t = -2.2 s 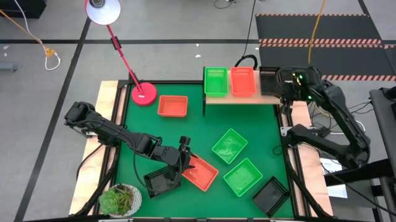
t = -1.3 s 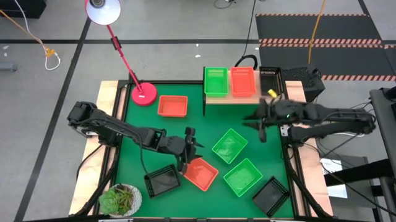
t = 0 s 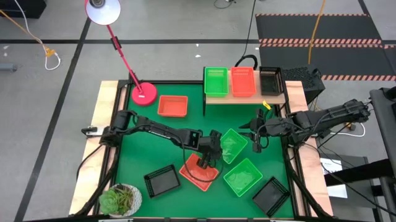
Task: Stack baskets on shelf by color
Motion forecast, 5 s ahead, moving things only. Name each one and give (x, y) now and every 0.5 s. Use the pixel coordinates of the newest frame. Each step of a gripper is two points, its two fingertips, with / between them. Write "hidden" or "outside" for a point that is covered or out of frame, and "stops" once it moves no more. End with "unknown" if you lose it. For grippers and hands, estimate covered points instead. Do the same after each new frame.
green plastic basket: (230, 146) (225, 142) (218, 117) (216, 82) (217, 69) (218, 72) (217, 75) (217, 80) stops
robot's left gripper: (219, 150)/(216, 157) (215, 153)/(215, 153) (209, 136)/(209, 136) (211, 96)/(211, 97) (216, 81)/(216, 81) (216, 86)/(216, 87) (214, 87)/(214, 88) (214, 88)/(214, 90) (215, 84)/(215, 91) (197, 90)/(197, 97) (187, 105)/(188, 112)
robot's right gripper: (238, 133)/(239, 128) (238, 134)/(239, 129) (242, 134)/(243, 129) (244, 134)/(244, 129) (244, 134)/(245, 129) (244, 134)/(245, 129) (244, 134)/(245, 129) (244, 134)/(245, 129) (244, 134)/(245, 129) (245, 135)/(245, 130) (245, 141)/(245, 135)

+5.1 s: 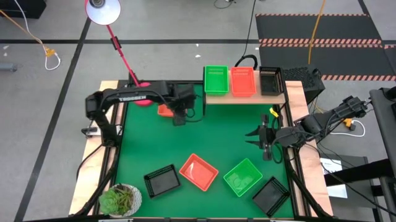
red plastic basket: (173, 106) (173, 106) (173, 106) (173, 106) (172, 103) (183, 112) (192, 120) (194, 123) (193, 125) (194, 126) (198, 125)
robot's left gripper: (183, 107)/(183, 113) (158, 109)/(155, 114) (162, 108)/(157, 112) (161, 109)/(156, 112) (161, 111)/(160, 111) (178, 121)/(178, 121) (192, 134)/(191, 135) (196, 133)/(196, 139) (183, 128)/(184, 135) (180, 126)/(181, 132) (175, 129)/(176, 135)
robot's right gripper: (245, 141)/(245, 135) (245, 141)/(245, 136) (245, 141)/(244, 135) (244, 141)/(244, 135) (243, 140)/(243, 135) (216, 135)/(217, 130) (193, 144)/(194, 137) (196, 142)/(197, 135) (198, 140)/(199, 133) (198, 138)/(198, 137) (201, 138)/(201, 137)

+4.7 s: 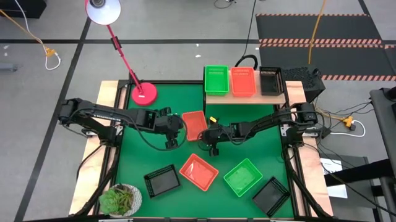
red plastic basket: (195, 126) (200, 124) (222, 99) (239, 78) (242, 70) (243, 69) (243, 75) (243, 77) stops
robot's left gripper: (179, 127)/(180, 132) (172, 126)/(173, 131) (174, 127)/(175, 132) (185, 135)/(185, 141) (186, 135)/(186, 141) (186, 138)/(186, 144) (186, 138)/(186, 143) (186, 138)/(186, 144) (186, 138)/(186, 143) (183, 145)/(183, 151) (172, 162)/(170, 168)
robot's right gripper: (198, 138)/(198, 138) (203, 136)/(203, 136) (224, 116)/(224, 116) (242, 96)/(242, 96) (245, 85)/(245, 85) (247, 82)/(247, 81) (246, 86)/(246, 86) (245, 87)/(245, 86) (245, 88)/(245, 84) (243, 102)/(244, 95) (232, 127)/(232, 121)

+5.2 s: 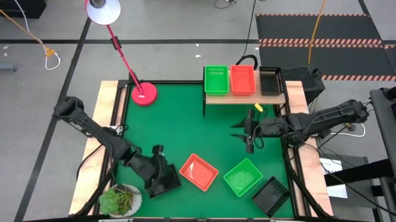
black plastic basket: (162, 181) (162, 181) (162, 181) (162, 181) (163, 181) (163, 178) (162, 164) (163, 163) (163, 163) (164, 161) (166, 156)
robot's left gripper: (170, 169)/(169, 175) (166, 190)/(163, 196) (157, 194)/(152, 201) (158, 191)/(153, 197) (173, 181)/(170, 187) (175, 159)/(173, 166) (160, 135)/(160, 142) (148, 163)/(145, 170) (152, 171)/(148, 177) (152, 169)/(150, 173) (156, 163)/(153, 168)
robot's right gripper: (230, 135)/(230, 128) (229, 146)/(229, 139) (229, 147)/(229, 140) stops

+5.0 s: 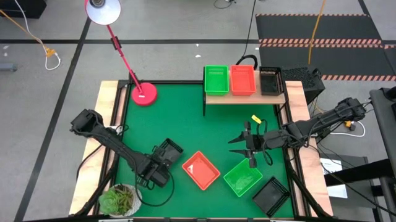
black plastic basket: (166, 156) (173, 144) (180, 133) (195, 125) (201, 124) (200, 123) (209, 117) (236, 94) (254, 81) (264, 77) (270, 75)
robot's left gripper: (156, 163)/(153, 168) (153, 163)/(153, 163) (161, 147)/(161, 147) (186, 137)/(186, 137) (192, 136)/(192, 137) (195, 140)/(195, 141) (198, 134)/(197, 141) (187, 124)/(188, 132) (190, 122)/(191, 130) (192, 125)/(191, 133) (192, 126)/(192, 135)
robot's right gripper: (229, 149)/(228, 142) (226, 150)/(225, 143) (205, 149)/(206, 142) (191, 150)/(192, 143) (194, 141)/(196, 135) (196, 139)/(197, 139) (211, 135)/(211, 135) (242, 106)/(242, 106) (257, 95)/(257, 95) (266, 88)/(266, 88) (272, 86)/(272, 86)

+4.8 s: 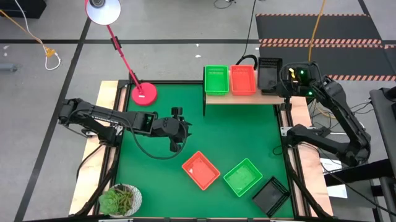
robot's left gripper: (192, 125)/(192, 133) (193, 126)/(192, 134) (193, 128)/(192, 136) (194, 129)/(193, 137) (197, 129)/(196, 138) (197, 129)/(196, 138) (197, 129)/(196, 138) (197, 132)/(195, 140) (200, 151)/(198, 159) (196, 173)/(195, 182) (208, 186)/(207, 195)
robot's right gripper: (271, 87)/(271, 87) (272, 87)/(272, 87) (273, 87)/(273, 87) (275, 89)/(275, 85) (277, 103)/(277, 102) (276, 98)/(276, 98) (278, 93)/(278, 93) (271, 98)/(271, 98) (259, 105)/(259, 105) (232, 134)/(232, 134) (225, 162)/(225, 162)

